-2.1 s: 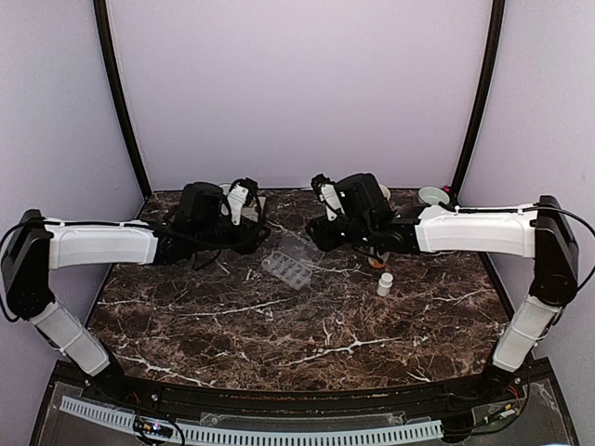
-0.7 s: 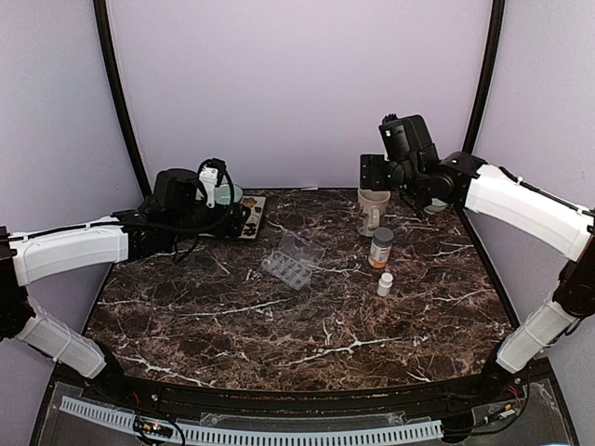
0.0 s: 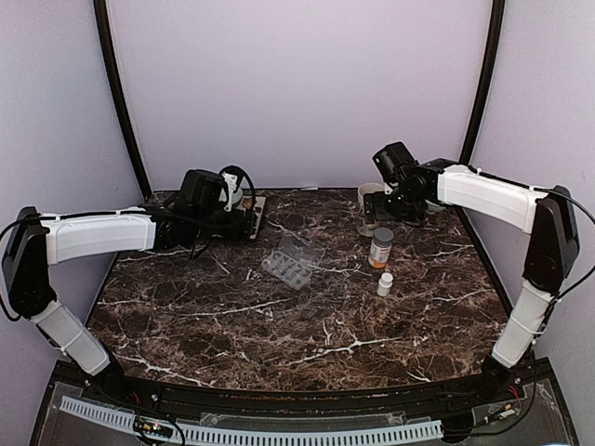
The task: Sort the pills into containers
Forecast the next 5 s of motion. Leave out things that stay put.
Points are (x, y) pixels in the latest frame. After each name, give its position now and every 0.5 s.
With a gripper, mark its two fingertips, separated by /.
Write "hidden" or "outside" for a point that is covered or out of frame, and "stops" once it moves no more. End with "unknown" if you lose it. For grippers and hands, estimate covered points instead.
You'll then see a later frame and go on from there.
orange pill bottle with white label: (379, 250) (379, 250) (379, 250) (379, 250) (379, 250) (379, 250) (380, 251) (359, 233) (326, 214) (301, 202) (283, 199)
grey and orange bottle cap: (383, 235) (383, 235) (383, 235) (383, 235) (383, 235) (383, 235) (384, 237) (367, 219) (340, 201) (319, 191) (304, 189)
robot's left gripper: (226, 210)/(255, 219) (227, 209)/(256, 218) (228, 210)/(256, 219) (227, 210)/(255, 218) (227, 210)/(255, 218) (227, 210)/(255, 218) (226, 211)/(260, 220) (232, 205)/(260, 209) (261, 208)/(271, 215) (267, 212)/(269, 214) (269, 210)/(270, 210)
robot's right gripper: (370, 215)/(405, 213) (374, 225)/(406, 225) (372, 234)/(401, 233) (371, 233)/(399, 231) (371, 234)/(397, 233) (373, 239)/(394, 238) (375, 240)/(393, 238) (357, 219)/(375, 218) (325, 202)/(342, 202) (308, 187)/(323, 189) (294, 184)/(307, 188)

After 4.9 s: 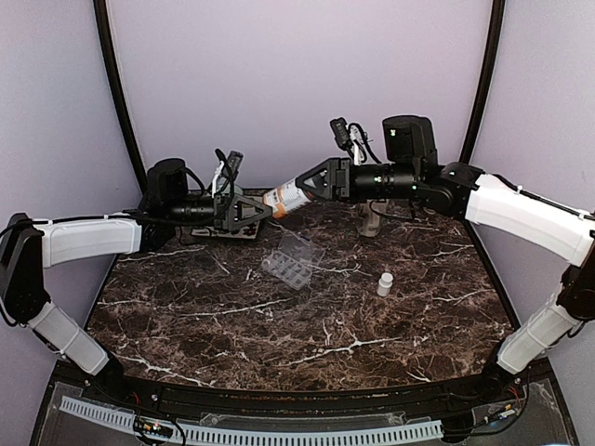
orange pill bottle with white label: (284, 198) (276, 202) (271, 200) (267, 202) (268, 206) (269, 210) (268, 212) stops
grey and orange bottle cap: (306, 188) (297, 191) (292, 190) (289, 192) (292, 199) (295, 206) (294, 209) (293, 210) (292, 213) stops
robot's left gripper: (269, 211)/(270, 212) (271, 207)/(269, 207) (271, 206)/(267, 207) (268, 207)/(264, 208) (266, 211)/(265, 214) (264, 216)/(265, 220) (263, 217)/(264, 221) (262, 216)/(263, 220) (261, 220)/(261, 225) (262, 217)/(261, 222) (265, 213)/(260, 214)
robot's right gripper: (297, 182)/(310, 186) (287, 186)/(298, 190) (281, 185)/(291, 190) (280, 187)/(289, 192) (283, 199)/(295, 203) (292, 199)/(304, 204) (291, 204)/(301, 209) (288, 212)/(296, 217) (287, 212)/(296, 217) (289, 212)/(295, 217) (291, 215)/(300, 207)

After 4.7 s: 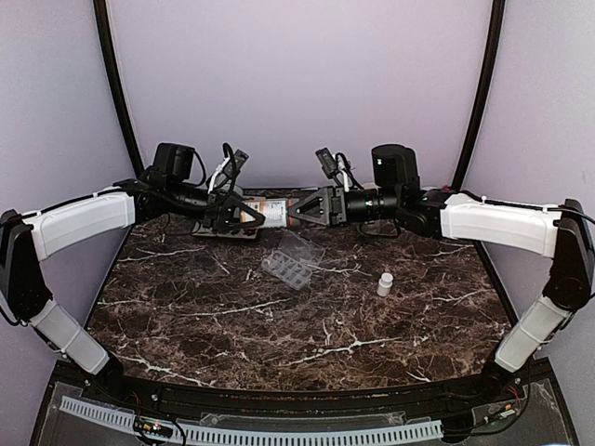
robot's right gripper: (290, 212)/(297, 215) (290, 219)/(301, 207) (289, 232)/(303, 214) (291, 247)/(314, 216) (303, 235)/(326, 214) (302, 207)/(312, 217) (295, 206)/(300, 221) (292, 208)/(295, 217) (291, 216)/(297, 213) (289, 227)/(299, 212) (289, 242)/(309, 214)

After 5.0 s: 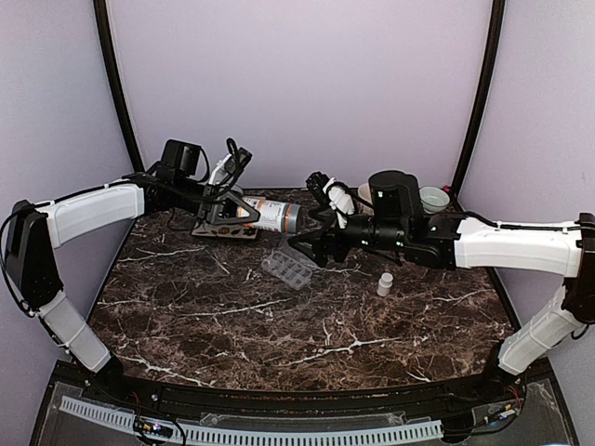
orange pill bottle with white label: (265, 215) (265, 210) (265, 205) (265, 203) (264, 203) (266, 201) (265, 198) (263, 198) (265, 200) stops
grey and orange bottle cap: (292, 218) (292, 213) (292, 207) (292, 204) (291, 203) (293, 203) (293, 199) (292, 200) (294, 202) stops
robot's left gripper: (264, 218)/(257, 217) (264, 207)/(259, 210) (265, 205)/(260, 208) (265, 204)/(259, 208) (263, 204)/(258, 207) (265, 206)/(258, 206) (266, 202)/(257, 200) (265, 203)/(255, 202) (266, 204)/(258, 205) stops
robot's right gripper: (289, 242)/(309, 214) (301, 229)/(319, 215) (300, 199)/(307, 213) (292, 193)/(296, 208) (289, 198)/(294, 204) (292, 210)/(300, 198) (292, 208)/(301, 191) (294, 223)/(309, 199) (301, 226)/(317, 209) (307, 196)/(315, 207) (299, 185)/(304, 203)

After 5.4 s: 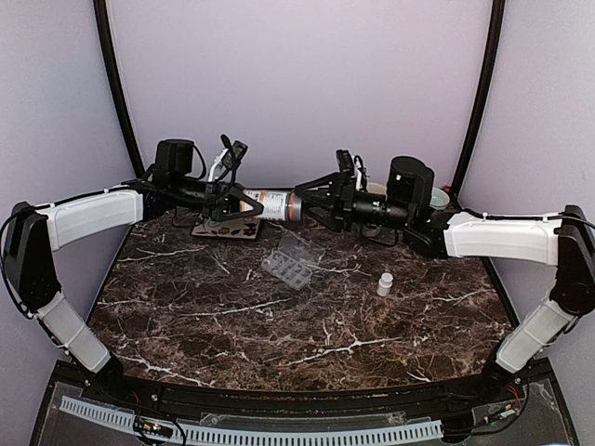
robot's right gripper: (296, 190)/(302, 207) (292, 196)/(298, 211) (287, 198)/(293, 206) (288, 208)/(296, 199) (291, 212)/(300, 195) (293, 222)/(307, 201) (299, 228)/(313, 207) (304, 225)/(318, 211) (308, 191)/(316, 201) (303, 192)/(308, 209) (300, 187)/(304, 205)

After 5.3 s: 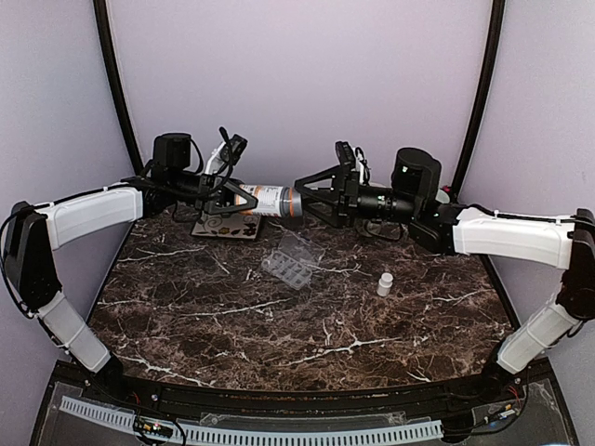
orange pill bottle with white label: (262, 201) (263, 198) (265, 204) (265, 209) (262, 216) (257, 226) (251, 236) (248, 246) (248, 248) (247, 255) (247, 259)
grey and orange bottle cap: (295, 202) (296, 200) (297, 205) (302, 211) (309, 212) (315, 211) (320, 218) (324, 220) stops
robot's left gripper: (264, 205)/(255, 204) (264, 203)/(255, 203) (266, 207)/(258, 207) (265, 214)/(257, 213) (262, 218)/(255, 218) (254, 229)/(248, 230) (246, 238)/(244, 240) (244, 249)/(245, 250) (243, 250)/(246, 250) (240, 260)/(246, 260) (243, 262)/(250, 263)
robot's right gripper: (296, 186)/(301, 204) (286, 191)/(292, 203) (286, 199)/(294, 205) (293, 208)/(300, 208) (301, 209)/(308, 209) (307, 207)/(314, 207) (311, 214)/(318, 214) (314, 216)/(322, 216) stops

